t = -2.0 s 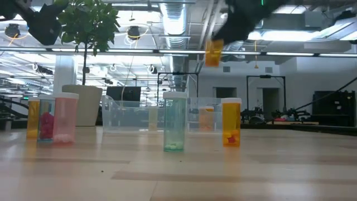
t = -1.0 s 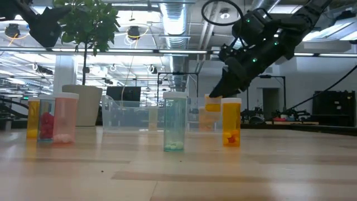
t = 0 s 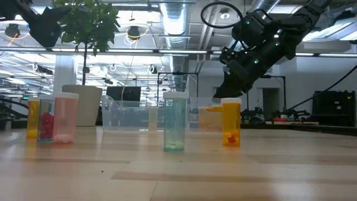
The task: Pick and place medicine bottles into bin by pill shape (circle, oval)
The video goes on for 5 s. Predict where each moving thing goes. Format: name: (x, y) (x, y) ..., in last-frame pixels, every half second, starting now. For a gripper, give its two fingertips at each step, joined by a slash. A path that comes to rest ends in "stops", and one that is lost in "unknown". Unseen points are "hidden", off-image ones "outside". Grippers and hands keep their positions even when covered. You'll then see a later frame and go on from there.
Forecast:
tall amber pill bottle: (231, 122) (231, 122) (231, 122) (231, 122) (231, 122) (231, 122) (231, 122) (231, 122) (230, 121) (222, 110) (212, 81)
robot's right gripper: (212, 101)/(215, 103) (207, 73)/(209, 77) (229, 30)/(220, 42) (228, 94)/(217, 96) (224, 97)/(215, 99) (230, 98)/(219, 101) (232, 102)/(223, 104) (232, 103)/(226, 104) (231, 103)/(226, 104) (228, 100)/(223, 102) (217, 67)/(213, 70)

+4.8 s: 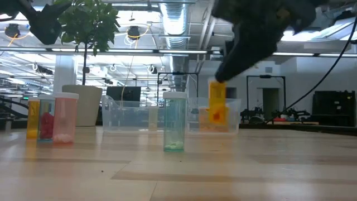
tall amber pill bottle: (217, 102) (206, 62) (204, 68) (197, 102) (193, 117) (193, 119) (191, 119) stops
robot's left gripper: (70, 4)/outside (70, 2)/outside (70, 3)/outside (70, 4)/outside (70, 4)/outside (70, 4)/outside (70, 4)/outside (70, 4)/outside (70, 4)/outside (71, 1)/outside outside
robot's right gripper: (219, 82)/(215, 85) (206, 33)/(204, 37) (202, 58)/(203, 59) (193, 94)/(195, 95) (189, 105)/(191, 105) (188, 112)/(190, 112) (188, 112)/(190, 112) (188, 106)/(191, 106) (196, 60)/(198, 64) (207, 13)/(204, 22) outside/(212, 0)

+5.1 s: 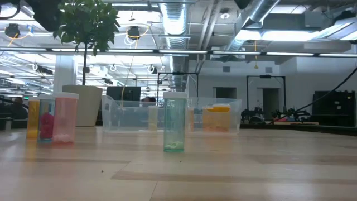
robot's right gripper: outside (225, 8)/(219, 24) (182, 32)/(181, 44) (123, 30)/(129, 37) (65, 58)/(80, 60) (45, 66)/(66, 69) (44, 67)/(67, 73) (40, 84)/(65, 87) (38, 85)/(63, 88) (38, 84)/(62, 87) (31, 99)/(57, 100)

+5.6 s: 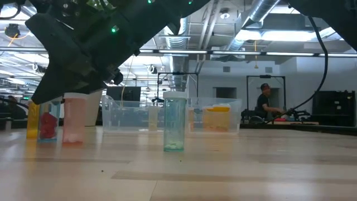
blue bottle with red pills: (49, 118) (51, 110) (87, 68) (183, 47) (203, 76) (195, 99) (196, 110) (198, 118) stops
robot's right gripper: (37, 100)/(56, 100) (41, 99)/(52, 100) (78, 53)/(85, 56) (189, 32)/(191, 35) (198, 70)/(201, 70) (190, 92)/(194, 92) (191, 103)/(196, 103) (191, 106)/(195, 106) (192, 108)/(196, 108) stops

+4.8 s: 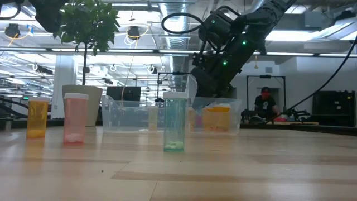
green pill bottle: (175, 122) (175, 122) (175, 122) (175, 122) (175, 122) (175, 122) (175, 122) (175, 122) (175, 121) (174, 119) (155, 87)
robot's right gripper: (192, 108)/(197, 108) (191, 107)/(197, 107) (206, 56)/(210, 60) (246, 24)/(246, 32) (254, 31)/(252, 40) (236, 42)/(232, 53) (185, 57)/(182, 70) (167, 98)/(168, 100) (168, 105)/(169, 105) (168, 105)/(169, 105) (146, 76)/(148, 76)

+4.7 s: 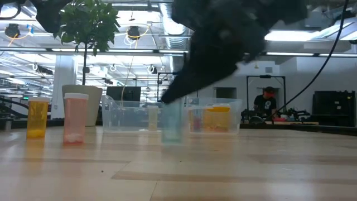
green pill bottle: (172, 118) (144, 67) (140, 59) (138, 87) (137, 100) (137, 110) (138, 116) (140, 118) stops
robot's right gripper: (163, 101)/(164, 101) (139, 56)/(140, 57) (137, 45)/(140, 47) (133, 80)/(137, 80) (133, 88)/(137, 88) (132, 101)/(136, 101) (133, 104)/(137, 103) (135, 110)/(139, 108) (136, 110)/(140, 109) (136, 111)/(141, 109) (132, 107)/(140, 104)

